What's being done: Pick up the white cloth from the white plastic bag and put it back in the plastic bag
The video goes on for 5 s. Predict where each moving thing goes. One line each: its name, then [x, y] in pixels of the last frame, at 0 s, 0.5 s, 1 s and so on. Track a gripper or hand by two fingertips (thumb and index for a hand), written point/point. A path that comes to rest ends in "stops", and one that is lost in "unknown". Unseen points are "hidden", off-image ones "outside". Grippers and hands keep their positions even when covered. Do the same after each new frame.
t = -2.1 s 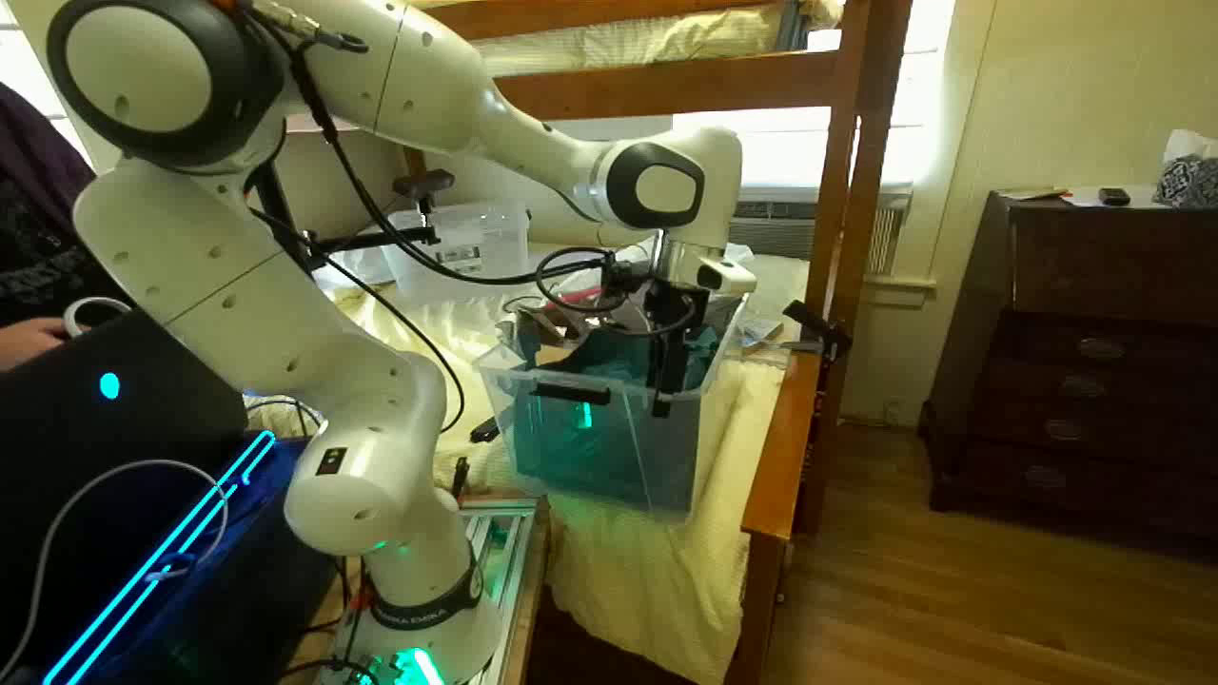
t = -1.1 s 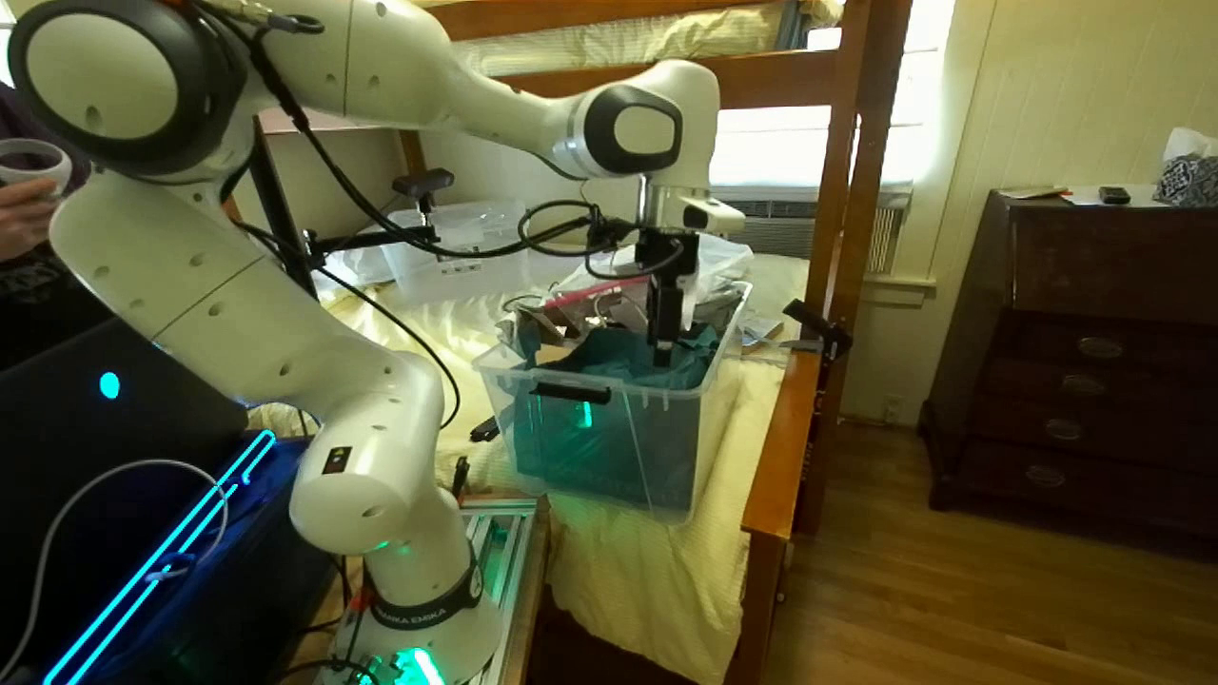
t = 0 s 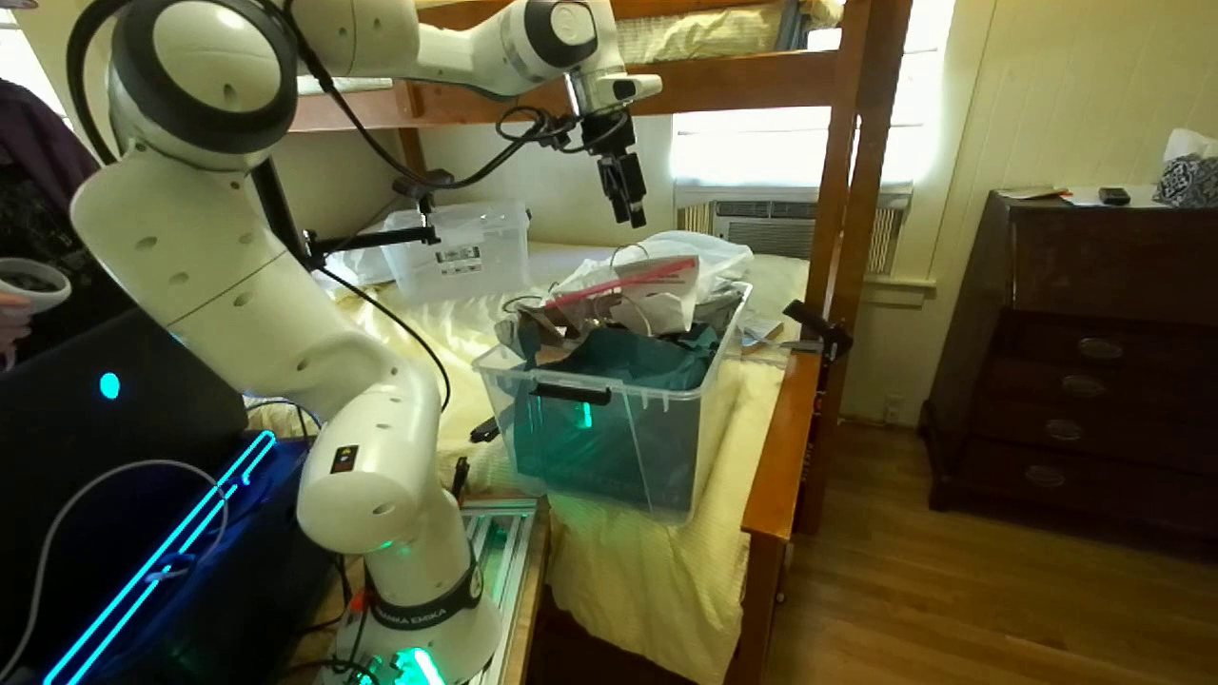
human hand: [29, 301]/[29, 318] [62, 292]/[75, 311] [105, 280]/[110, 297] [144, 268]/[145, 285] [147, 281]/[149, 296] [121, 311]/[128, 324] [88, 309]/[89, 326] outside [65, 240]/[70, 263] [84, 275]/[91, 293] [103, 320]/[112, 333]
gripper: [641, 225]/[626, 221] [640, 225]/[629, 218] [636, 241]/[634, 227] [638, 239]/[633, 225] [632, 248]/[621, 233] [637, 254]/[623, 240] [643, 277]/[625, 263] [636, 254]/[619, 243] [612, 201]/[598, 204] [628, 196]/[608, 194] [645, 247]/[625, 236]

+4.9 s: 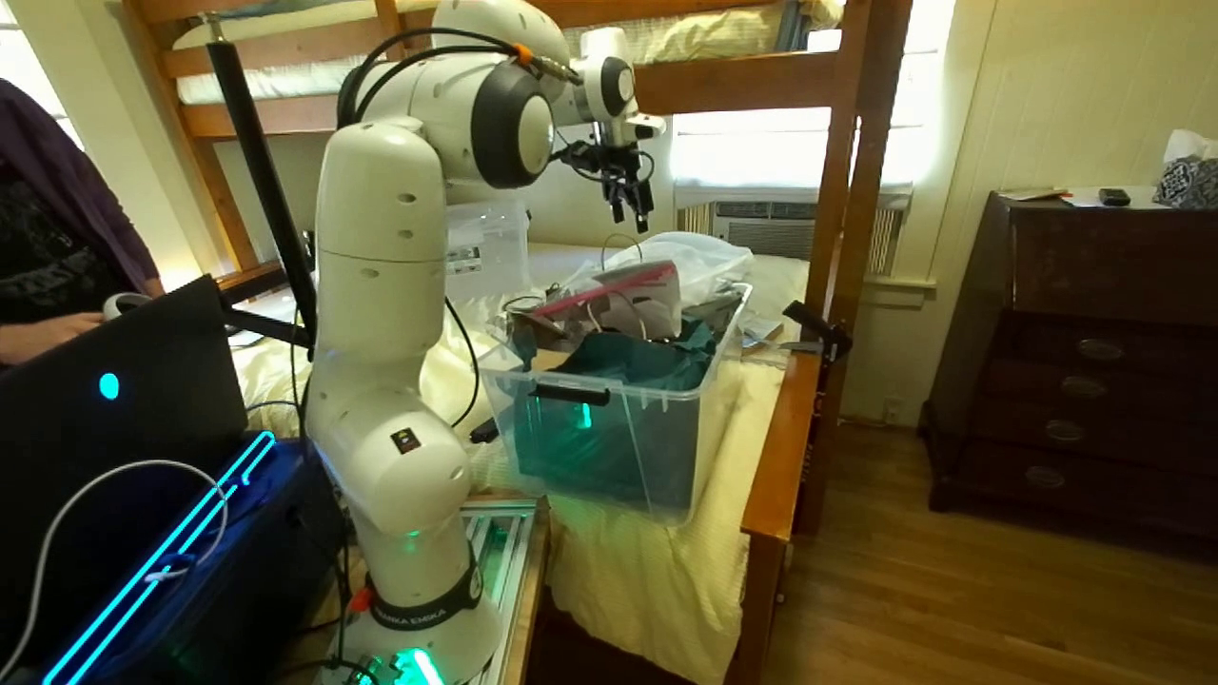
white cloth: hidden hidden hidden hidden hidden hidden [622, 259] [629, 250] stops
human hand: [107, 318]/[116, 331] [92, 327]/[100, 340] [46, 354]/[57, 365] [57, 347]/[67, 359] [97, 322]/[99, 339] [83, 305]/[91, 322] [48, 288]/[63, 307] [21, 278]/[40, 299] [4, 278]/[15, 295] [5, 284]/[19, 303] [57, 295]/[69, 314]
gripper: [644, 231]/[622, 222] [637, 273]/[621, 260] [627, 286]/[620, 279] [627, 299]/[618, 291] [618, 298]/[615, 296] [617, 277]/[615, 276] [626, 232]/[624, 231] [635, 217]/[633, 216] stops

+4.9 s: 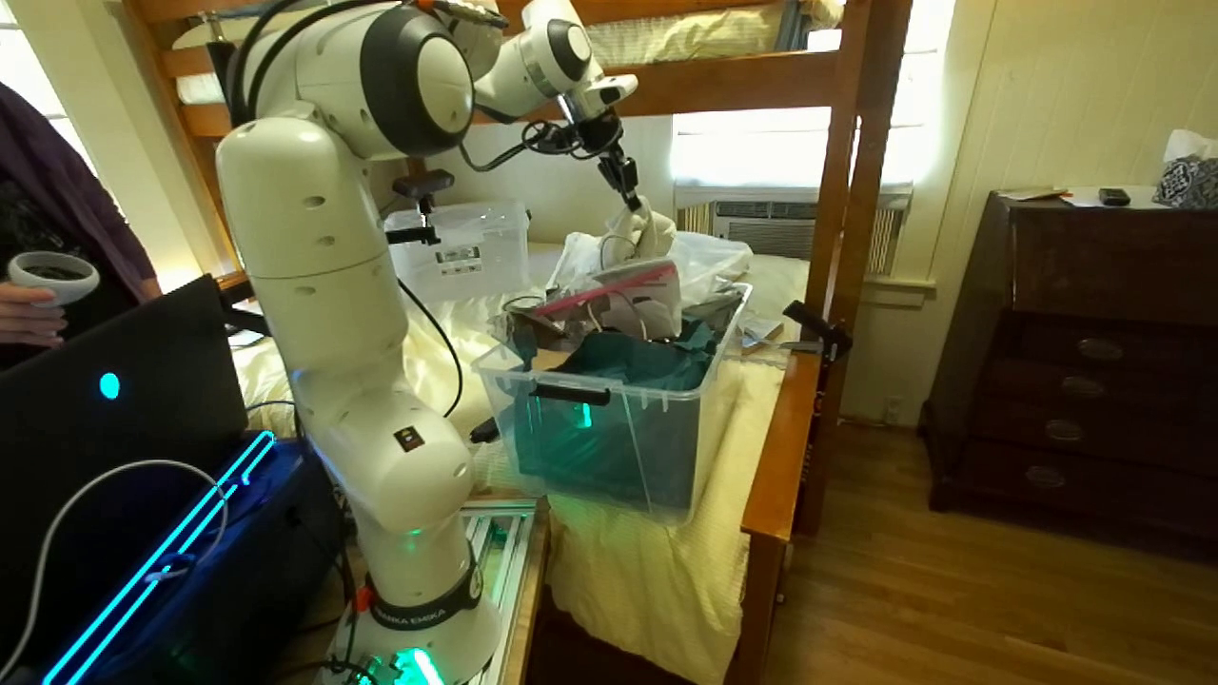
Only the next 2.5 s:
white cloth: [636, 240] [623, 263] hidden hidden hidden hidden
human hand: [51, 293]/[63, 312] [94, 311]/[106, 326] [100, 319]/[109, 333] [104, 317]/[107, 332] [89, 289]/[87, 310] [32, 270]/[40, 297]
gripper: [637, 207]/[636, 207] [631, 240]/[630, 240] [620, 276]/[618, 275] [607, 291]/[605, 290] [614, 282]/[604, 276] [625, 238]/[603, 227]

